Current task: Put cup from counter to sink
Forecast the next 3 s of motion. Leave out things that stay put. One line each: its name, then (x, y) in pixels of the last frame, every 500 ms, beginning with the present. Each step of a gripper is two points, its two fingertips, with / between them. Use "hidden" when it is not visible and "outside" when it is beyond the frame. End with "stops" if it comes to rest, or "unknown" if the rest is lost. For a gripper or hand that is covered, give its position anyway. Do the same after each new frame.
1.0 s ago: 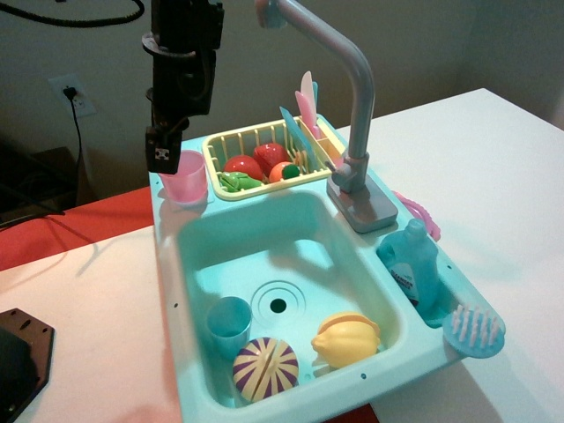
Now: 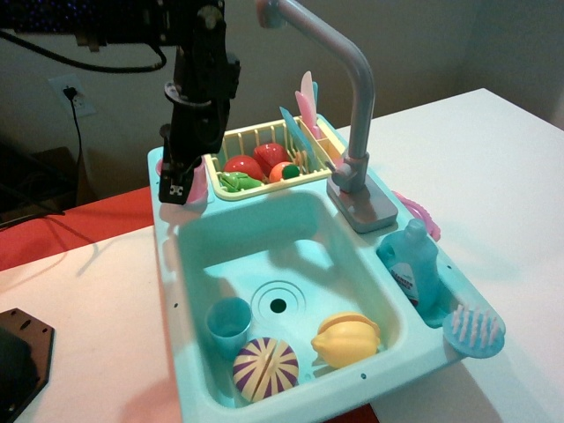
pink cup: (183, 178) (179, 180) (176, 182) (234, 193) (306, 239) (279, 256) (258, 280)
black robot gripper: (173, 203)/(171, 169) (173, 207)/(172, 180) (176, 208)/(175, 197) (244, 225)/(239, 214) (331, 283)/(312, 263) (301, 306)/(283, 281) (254, 274)/(238, 254)

